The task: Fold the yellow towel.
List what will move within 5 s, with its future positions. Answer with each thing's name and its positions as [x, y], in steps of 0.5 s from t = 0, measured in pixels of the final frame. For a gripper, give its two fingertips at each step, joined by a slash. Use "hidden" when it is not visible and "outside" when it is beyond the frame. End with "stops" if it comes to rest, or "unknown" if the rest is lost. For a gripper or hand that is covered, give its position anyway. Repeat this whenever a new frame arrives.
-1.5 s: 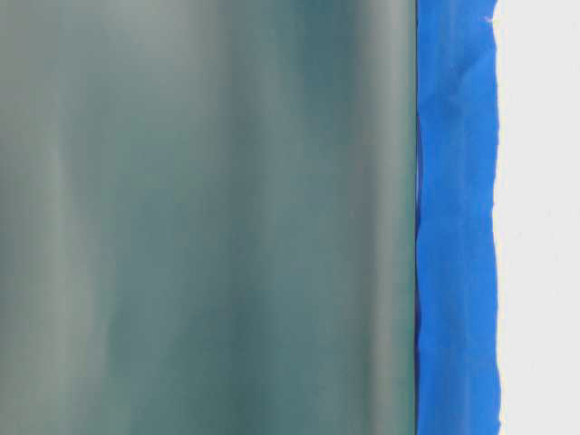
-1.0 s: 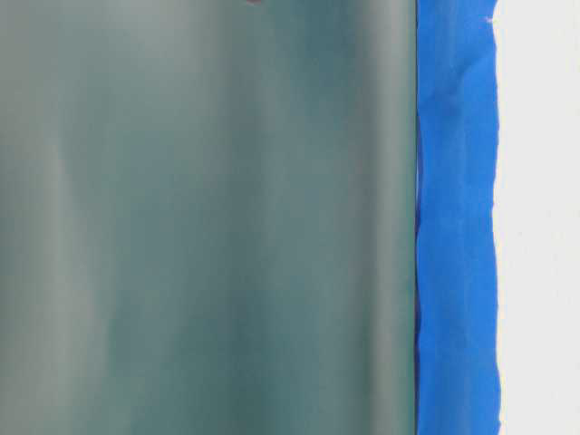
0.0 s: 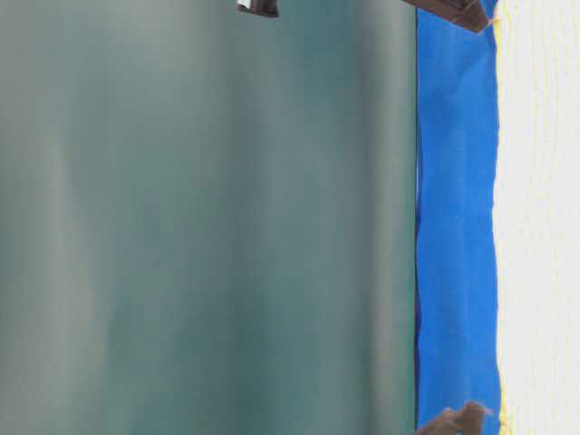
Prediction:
yellow checked towel: [538, 217] [532, 217] [526, 217] [520, 217] [512, 217] [522, 207] [555, 191] [577, 199] stops
right gripper: [480, 32]/[488, 24] [468, 32]/[476, 24] [455, 32]/[463, 25] [442, 32]/[450, 25] [445, 20]/[454, 12] outside outside outside outside outside outside
left gripper: [450, 411]/[480, 407] [448, 410]/[471, 409] [446, 409]/[463, 412] [443, 408]/[454, 414] [438, 417]/[449, 425] outside outside outside outside outside outside

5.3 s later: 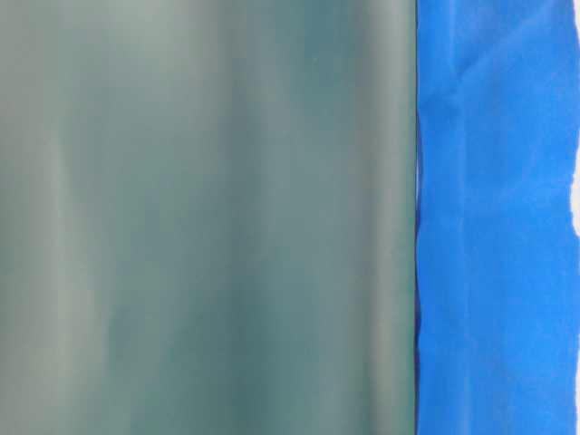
yellow checked towel: [576, 199] [544, 207] [512, 214] [468, 217] [462, 228] [459, 207] [451, 120] [452, 76] [464, 52] [476, 109] [486, 174]
right gripper: outside outside outside outside [350, 41]/[359, 34] [338, 95]/[346, 89] [323, 147]/[329, 141] [320, 144]/[327, 139] [338, 101]/[345, 96] [354, 160]/[361, 154] [367, 228]/[376, 222]
left gripper: outside outside outside outside outside outside [349, 74]/[370, 87] [353, 5]/[375, 14] [398, 0]/[422, 1] [494, 71]/[507, 80] [578, 152]/[578, 171]

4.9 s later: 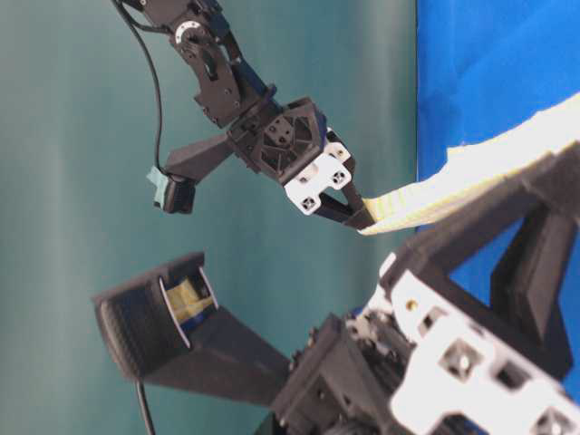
yellow checked towel: [485, 172] [497, 185] [504, 194] [509, 203] [513, 211] [515, 214] [515, 214] [514, 214] [509, 213] [504, 211] [490, 208]
right gripper: [365, 228]/[374, 222] [376, 228]/[385, 222] [362, 195]/[371, 189] [337, 149]/[347, 142] [312, 102]/[322, 95] [346, 112]/[356, 105] [404, 145]/[413, 138] [455, 174]/[463, 166] [443, 171]/[451, 164] [432, 168]/[439, 162] [401, 159]/[409, 153]
left gripper: [578, 145]/[578, 163] [578, 204]/[578, 226] [516, 253]/[519, 273] [423, 297]/[432, 313] [331, 341]/[344, 353] [344, 330]/[358, 339] [400, 297]/[413, 304] [449, 267]/[460, 273] [440, 268]/[450, 273] [430, 268]/[439, 273] [396, 262]/[405, 267]

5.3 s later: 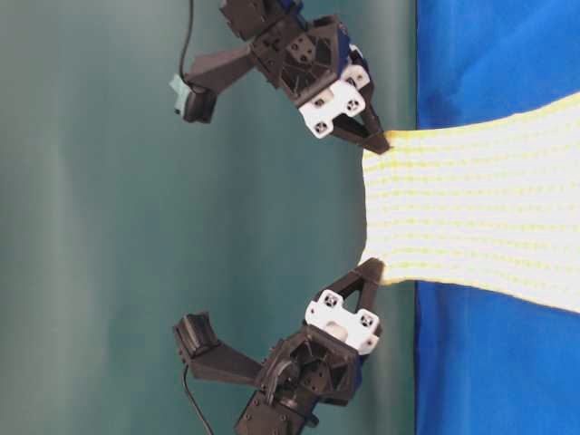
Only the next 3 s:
yellow checked towel: [480, 206] [499, 202] [524, 190] [548, 197] [548, 205] stops
right gripper: [381, 153]/[390, 147] [420, 134]/[431, 126] [483, 115]/[497, 104] [562, 99]/[575, 85] [559, 93]/[561, 77] [439, 65]/[449, 39] [362, 47]/[378, 14]
left gripper: [373, 258]/[383, 264] [437, 264]/[449, 272] [517, 288]/[532, 299] [576, 320]/[578, 334] [566, 325]/[568, 344] [482, 358]/[497, 391] [430, 379]/[452, 421]

